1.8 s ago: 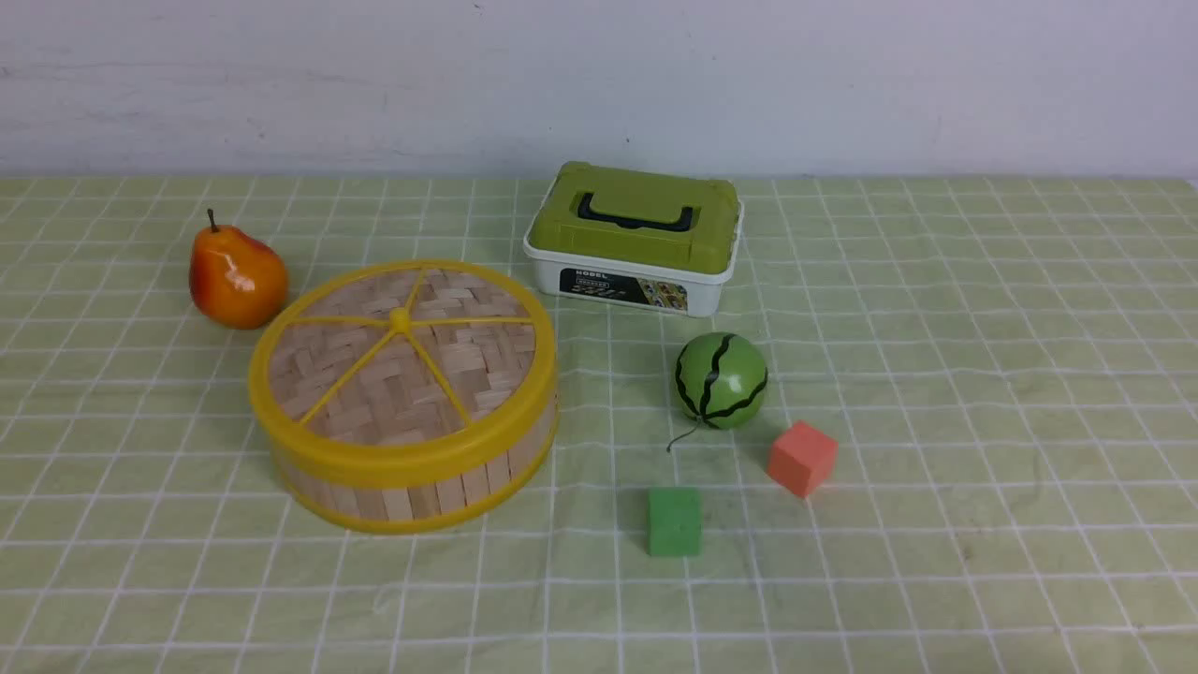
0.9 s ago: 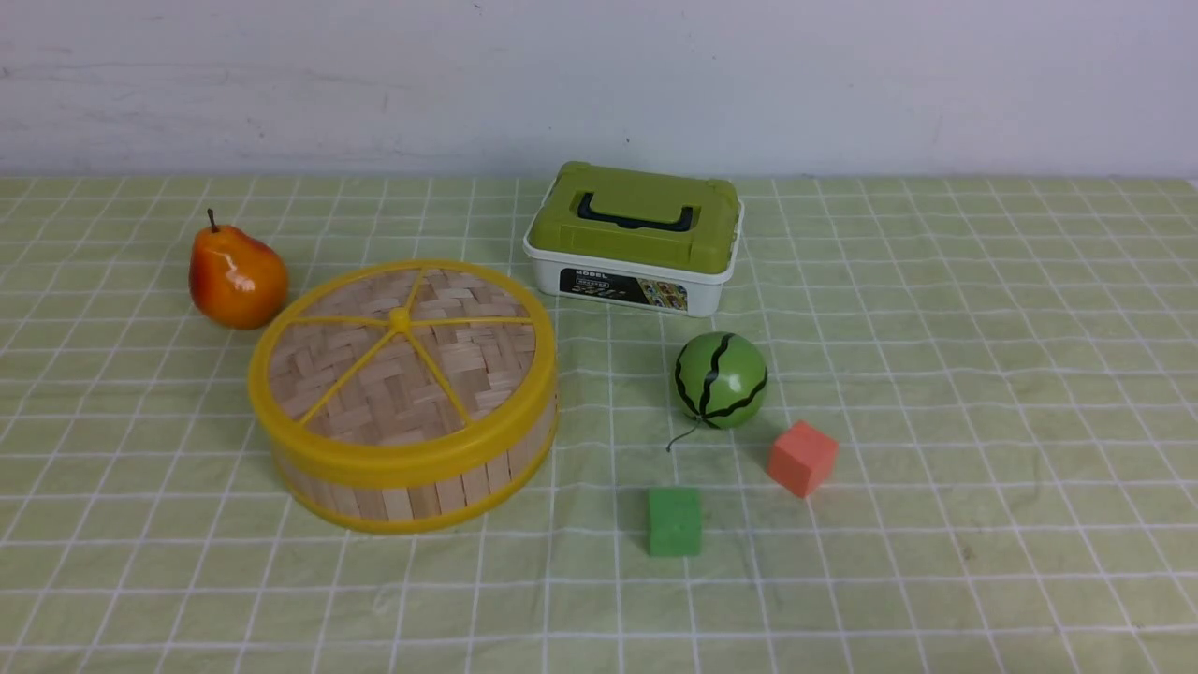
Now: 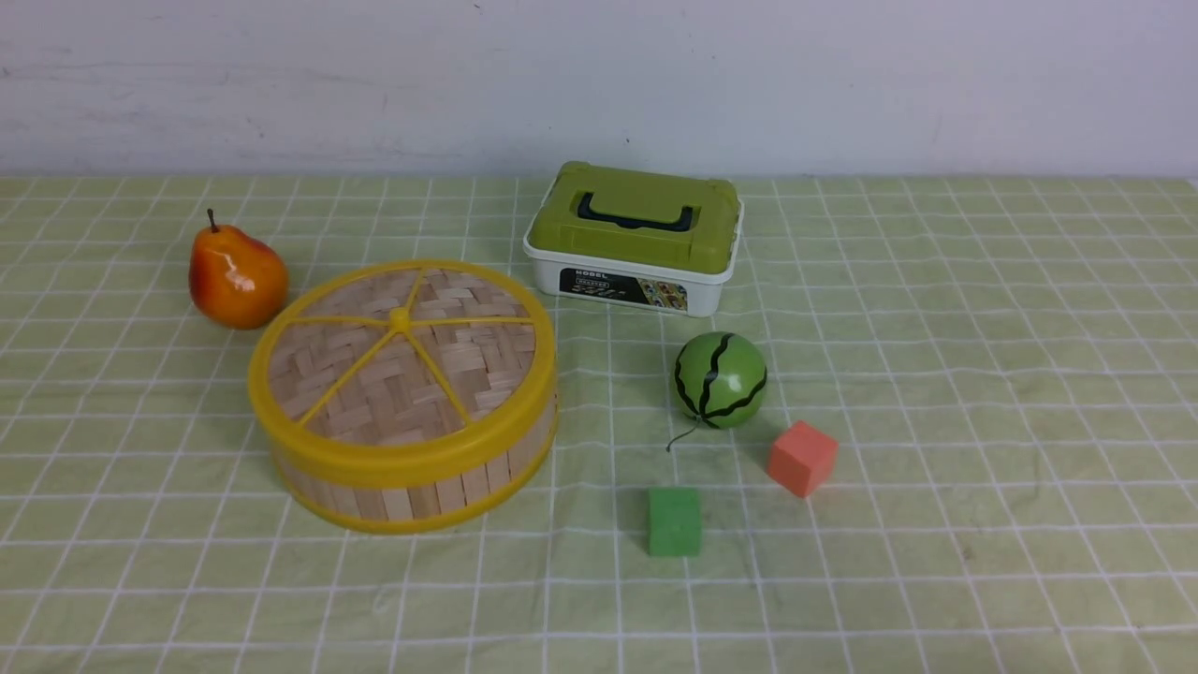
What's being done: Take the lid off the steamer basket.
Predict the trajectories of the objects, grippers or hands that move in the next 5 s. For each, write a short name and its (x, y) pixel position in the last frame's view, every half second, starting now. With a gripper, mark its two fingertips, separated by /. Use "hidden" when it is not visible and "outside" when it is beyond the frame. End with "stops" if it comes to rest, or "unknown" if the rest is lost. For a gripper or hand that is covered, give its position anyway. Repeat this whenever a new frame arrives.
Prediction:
robot's left gripper: outside outside outside outside outside outside (417, 210)/(417, 210) (462, 317)/(462, 317) (446, 248)/(500, 253) (386, 302)/(441, 303) (395, 329)/(442, 327)

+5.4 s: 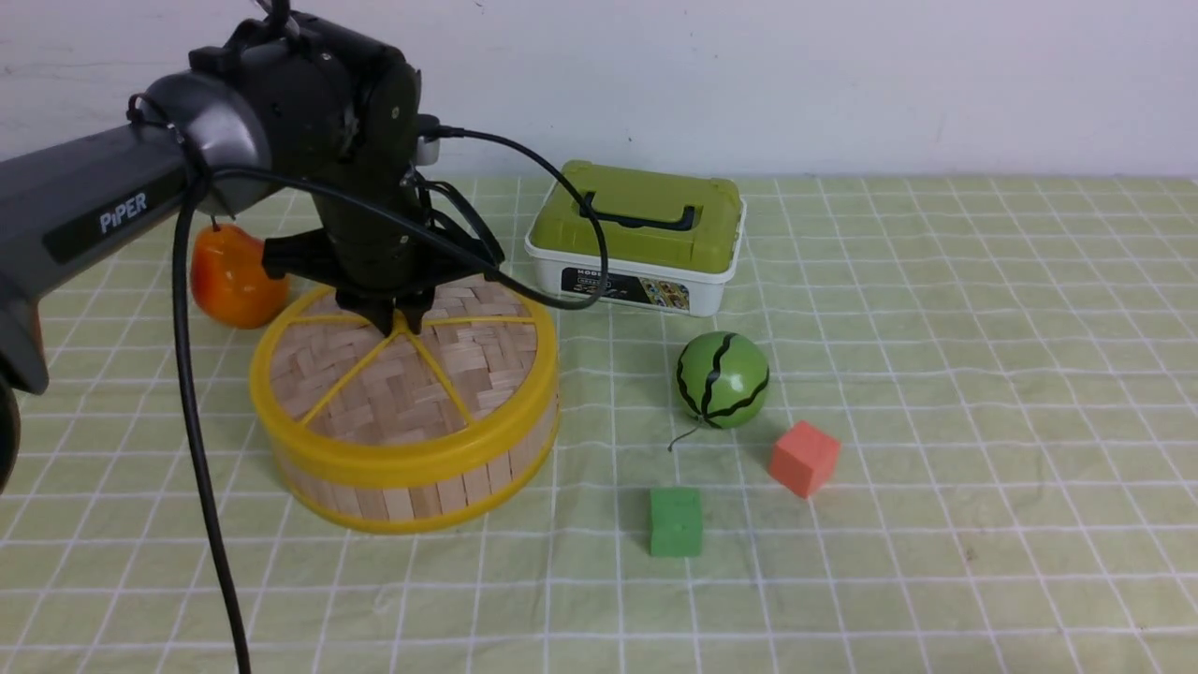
woven steamer lid with yellow rim: (402, 371) (351, 249) (0, 82) (49, 241) (98, 399) (154, 458) (213, 449) (219, 438) stops
bamboo steamer basket: (408, 404) (408, 404) (408, 404) (416, 403) (424, 401) (457, 399) (507, 397) stops
robot's left gripper: (407, 325)/(424, 324) (362, 191)/(382, 190) outside outside (98, 437)/(117, 430) (152, 419)/(170, 414) (215, 404)/(232, 400) (183, 359)/(243, 344) outside outside outside

